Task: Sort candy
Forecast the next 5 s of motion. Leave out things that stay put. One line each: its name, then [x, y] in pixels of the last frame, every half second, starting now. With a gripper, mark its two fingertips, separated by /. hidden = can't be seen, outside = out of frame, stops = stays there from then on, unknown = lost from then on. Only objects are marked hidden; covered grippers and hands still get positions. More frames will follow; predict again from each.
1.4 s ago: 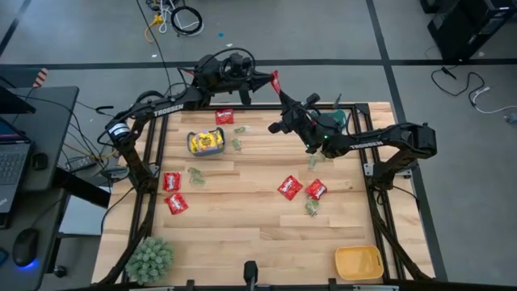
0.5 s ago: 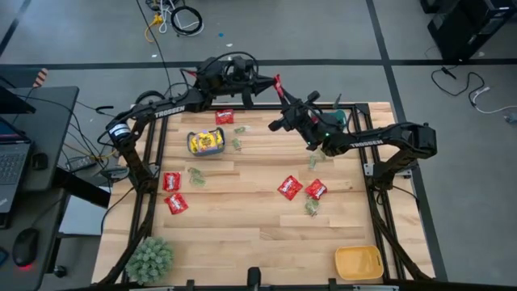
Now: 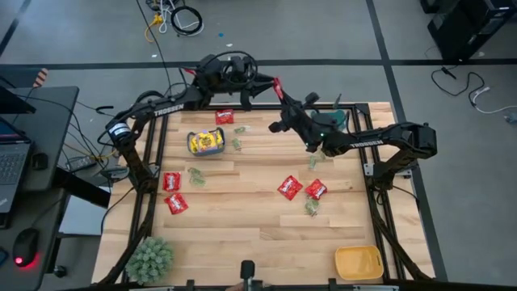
red candy packet: [279, 90] hidden hidden hidden hidden [330, 128] stops
robot's left gripper: [273, 78]/[273, 83] [264, 80]/[265, 83] [248, 100]/[249, 103] [245, 116]/[245, 118] [245, 120]/[245, 122] [244, 120]/[245, 123] [244, 122]/[244, 125] [243, 123]/[244, 125] [239, 126]/[240, 129] [222, 116]/[222, 116] [228, 114]/[230, 117]
robot's right gripper: [280, 92]/[280, 92] [288, 102]/[289, 102] [317, 120]/[317, 120] [322, 123]/[322, 123] [319, 132]/[321, 125] [316, 124]/[321, 115] [318, 129]/[319, 128] [317, 131]/[318, 131] [318, 129]/[318, 129] [309, 125]/[309, 125] [304, 128]/[304, 128]

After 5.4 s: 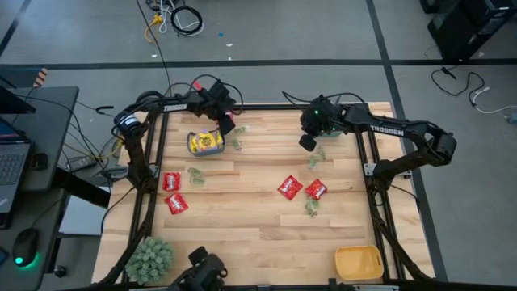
red candy packet: [225, 117] [225, 117] [225, 116] [240, 113] [250, 131] [260, 147] [269, 160] stops
robot's left gripper: [224, 115]/[228, 120] [227, 114]/[230, 119] [229, 116]/[229, 116] [242, 115]/[242, 115] [256, 136]/[256, 136] [261, 142]/[261, 142] [262, 138]/[262, 141] [260, 132]/[260, 135] [259, 137]/[259, 137] [247, 145]/[247, 145] [245, 147]/[245, 147]
robot's right gripper: [302, 130]/[302, 130] [301, 129]/[301, 129] [301, 129]/[301, 129] [293, 127]/[293, 127] [270, 141]/[271, 135] [265, 143]/[266, 139] [268, 143]/[268, 143] [276, 160]/[276, 159] [275, 179]/[275, 171] [274, 174]/[275, 170] [275, 167]/[275, 167]

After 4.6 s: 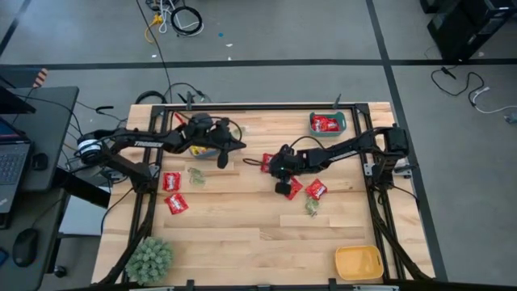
red candy packet: [271, 163] [271, 163] [271, 162] [271, 163] [271, 167] [271, 169] [271, 169] [271, 167] [278, 156] [292, 142] [306, 134]
robot's right gripper: [274, 173]/[274, 172] [277, 166]/[277, 166] [273, 166]/[274, 161] [268, 166]/[272, 154] [273, 164]/[275, 157] [276, 161]/[276, 159] [269, 164]/[270, 157] [270, 164]/[270, 163] [274, 154]/[274, 154] [310, 126]/[310, 126] [337, 116]/[337, 116]

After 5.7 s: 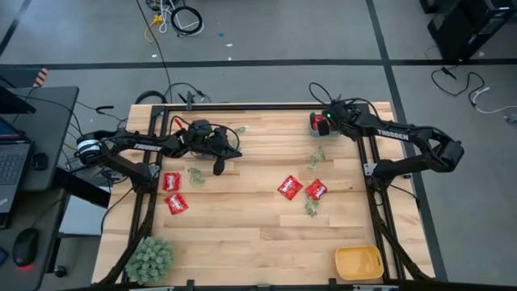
red candy packet: [290, 188] [290, 188] [290, 188] [290, 188] [290, 188] [290, 188] [289, 185] [288, 180] [303, 158] [319, 137] [327, 124]
robot's left gripper: [242, 155]/[242, 155] [242, 155]/[242, 155] [242, 156]/[242, 156] [242, 155]/[242, 155] [245, 159]/[245, 159] [244, 159]/[244, 159] [245, 162]/[245, 162] [248, 167]/[248, 167] [242, 167]/[242, 167] stops
robot's right gripper: [335, 120]/[339, 119] [321, 121]/[322, 121] [320, 124]/[320, 124] [314, 120]/[314, 120] [293, 167]/[293, 166] [289, 183]/[291, 175] [289, 182]/[290, 176] [288, 175]/[288, 175] [309, 135]/[309, 135] [323, 115]/[323, 115] [319, 123]/[320, 122]

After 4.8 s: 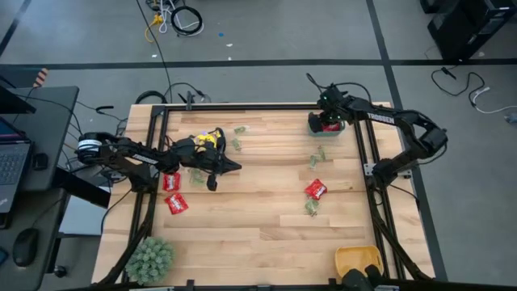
red candy packet: [316, 190] [316, 190] [316, 190] [316, 190] hidden hidden hidden [318, 124] stops
robot's right gripper: [321, 120]/[321, 120] [319, 119]/[326, 115] [313, 145]/[314, 144] [312, 190]/[315, 184] [308, 194]/[310, 187] [305, 183]/[305, 182] [318, 130]/[318, 130] [325, 122]/[325, 122] [326, 124]/[329, 120] [331, 126]/[332, 126] [325, 124]/[325, 124]

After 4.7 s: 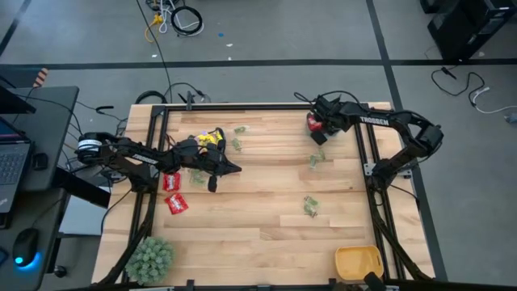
red candy packet: [171, 182] [171, 182] [171, 182] [171, 182] hidden hidden hidden [213, 175] [230, 176] [232, 178] [234, 181]
robot's left gripper: [242, 170]/[242, 170] [242, 171]/[242, 171] [214, 177]/[214, 177] [182, 186]/[182, 186] [175, 185]/[179, 191] [176, 185]/[179, 188] [188, 186]/[188, 186] [212, 179]/[212, 179] [225, 178]/[225, 178] [229, 178]/[229, 178] [232, 178]/[232, 178]
robot's right gripper: [327, 129]/[328, 129] [324, 119]/[324, 119] [300, 128]/[300, 128] [289, 140]/[289, 140] [288, 140]/[288, 140] [288, 140]/[288, 140] [287, 143]/[287, 143] [265, 163]/[265, 160] [246, 175]/[245, 167] [243, 179]/[242, 170] [243, 180]/[242, 171]

